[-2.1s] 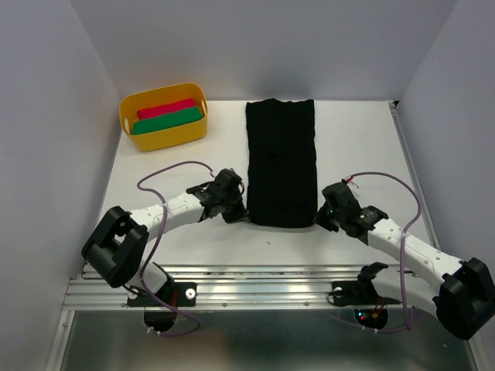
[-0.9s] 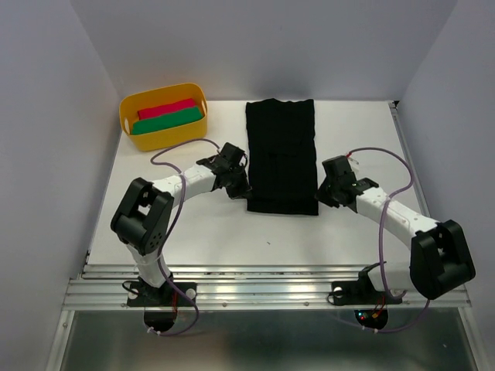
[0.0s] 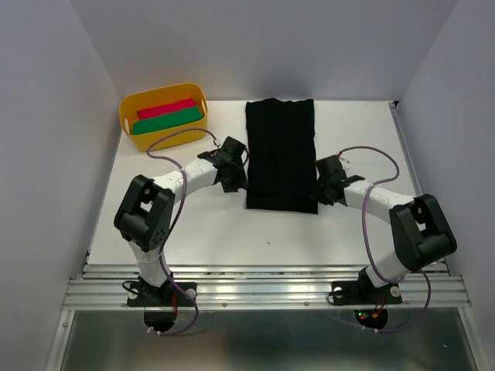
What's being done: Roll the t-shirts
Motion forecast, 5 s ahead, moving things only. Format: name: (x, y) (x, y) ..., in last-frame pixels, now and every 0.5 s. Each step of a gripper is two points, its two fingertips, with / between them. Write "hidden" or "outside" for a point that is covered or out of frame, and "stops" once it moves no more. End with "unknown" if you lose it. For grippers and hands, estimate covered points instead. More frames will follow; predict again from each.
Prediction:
robot's left gripper: (238, 190)/(246, 188) (260, 191)/(263, 191) (261, 198)/(262, 197) (254, 192)/(256, 192) (251, 189)/(252, 188) (251, 189)/(252, 188) (273, 198)/(274, 198) (275, 203)/(275, 203) (258, 198)/(259, 198) (254, 205)/(255, 205) (238, 200)/(246, 198)
robot's right gripper: (315, 197)/(315, 197) (314, 196)/(316, 197) (311, 182)/(316, 184) (303, 197)/(304, 197) (308, 184)/(310, 184) (311, 194)/(312, 194) (298, 191)/(299, 191) (298, 200)/(299, 200) (301, 195)/(302, 196) (307, 206)/(309, 206) (325, 192)/(332, 195)

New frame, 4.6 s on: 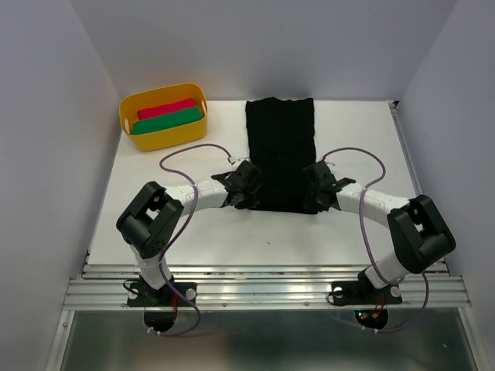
robot's left gripper: (252, 205)/(253, 205) (235, 203)/(244, 201) (236, 214)/(245, 212) (245, 213)/(254, 209) (246, 209)/(252, 207) (250, 207)/(251, 206) (248, 208)/(248, 208) (247, 215)/(247, 215) (246, 208)/(246, 208) (246, 196)/(246, 196) (246, 190)/(246, 190)
robot's right gripper: (307, 206)/(309, 206) (326, 197)/(335, 202) (318, 211)/(326, 218) (312, 209)/(318, 215) (313, 210)/(316, 213) (314, 211)/(315, 212) (317, 213)/(317, 213) (317, 216)/(317, 216) (319, 207)/(319, 207) (318, 197)/(318, 197) (314, 189)/(314, 189)

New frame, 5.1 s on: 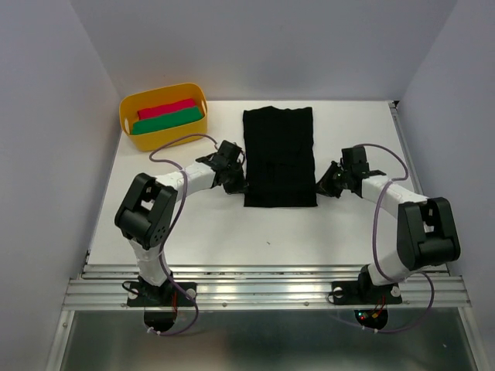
robot's left gripper: (246, 191)/(246, 191) (237, 182)/(242, 181) (258, 182)/(258, 182) (260, 186)/(260, 186) (263, 180)/(263, 180) (270, 191)/(270, 191) (264, 182)/(264, 182) (249, 204)/(252, 203) (241, 208)/(252, 205) (242, 208)/(251, 205) (248, 205)/(248, 204)
robot's right gripper: (313, 188)/(314, 189) (315, 178)/(324, 184) (306, 186)/(306, 186) (308, 189)/(308, 189) (301, 178)/(301, 178) (295, 192)/(295, 192) (303, 189)/(303, 189) (309, 202)/(309, 202) (313, 202)/(324, 209) (310, 207)/(319, 214) (309, 208)/(318, 215)

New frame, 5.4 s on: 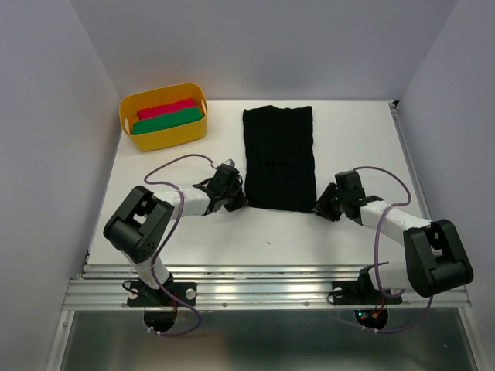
robot's left gripper: (249, 204)/(249, 204) (248, 205)/(248, 205) (243, 206)/(243, 206) (240, 209)/(240, 209) (241, 200)/(241, 200) (241, 192)/(241, 192) (240, 189)/(240, 189) (230, 184)/(239, 181) (246, 179)/(246, 179) (243, 184)/(243, 184) (249, 172)/(249, 172)
robot's right gripper: (311, 208)/(317, 212) (313, 209)/(313, 209) (313, 208)/(313, 208) (314, 211)/(314, 211) (314, 200)/(314, 200) (311, 191)/(311, 191) (308, 189)/(310, 190) (307, 178)/(317, 183) (307, 181)/(307, 181) (303, 184)/(303, 184) (296, 174)/(296, 174)

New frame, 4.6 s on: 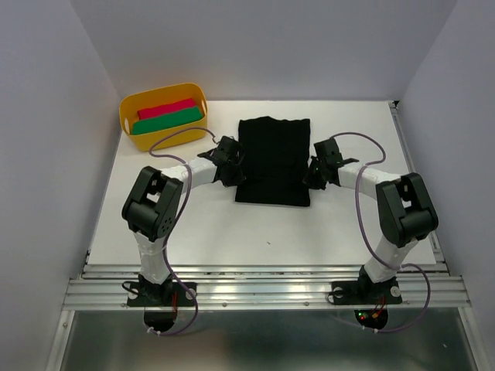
robot's left gripper: (242, 183)/(242, 183) (254, 172)/(254, 172) (255, 186)/(255, 186) (242, 170)/(242, 170) (230, 204)/(242, 201) (233, 203)/(240, 201) (239, 201)/(239, 201) (238, 199)/(238, 199) (239, 195)/(239, 195) (237, 201)/(237, 201) (238, 190)/(238, 190)
robot's right gripper: (303, 184)/(303, 184) (291, 177)/(291, 177) (289, 186)/(289, 186) (304, 181)/(313, 185) (304, 203)/(313, 208) (303, 204)/(310, 208) (306, 207)/(307, 207) (307, 203)/(307, 203) (307, 199)/(307, 199) (310, 200)/(310, 200) (309, 188)/(309, 188)

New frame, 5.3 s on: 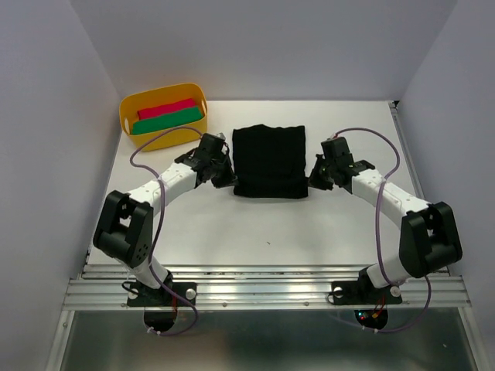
black t-shirt: (270, 162) (269, 161) (269, 159) (268, 158) (268, 158) (267, 162) (270, 170) (283, 175) (283, 175) (282, 176) (279, 178)
robot's left gripper: (238, 183)/(238, 183) (236, 175)/(236, 175) (236, 174)/(236, 174) (237, 161)/(237, 161) (251, 171)/(251, 171) (254, 174)/(254, 174) (253, 188)/(253, 188) (258, 171)/(258, 171) (248, 141)/(248, 141) (220, 172)/(221, 172) (216, 199)/(235, 191)
robot's right gripper: (307, 183)/(307, 183) (304, 176)/(304, 176) (301, 176)/(303, 177) (303, 160)/(305, 161) (290, 175)/(290, 175) (291, 177)/(291, 177) (294, 193)/(294, 193) (286, 214)/(286, 214) (276, 188)/(289, 186) (264, 214)/(278, 204) (268, 208)/(268, 208)

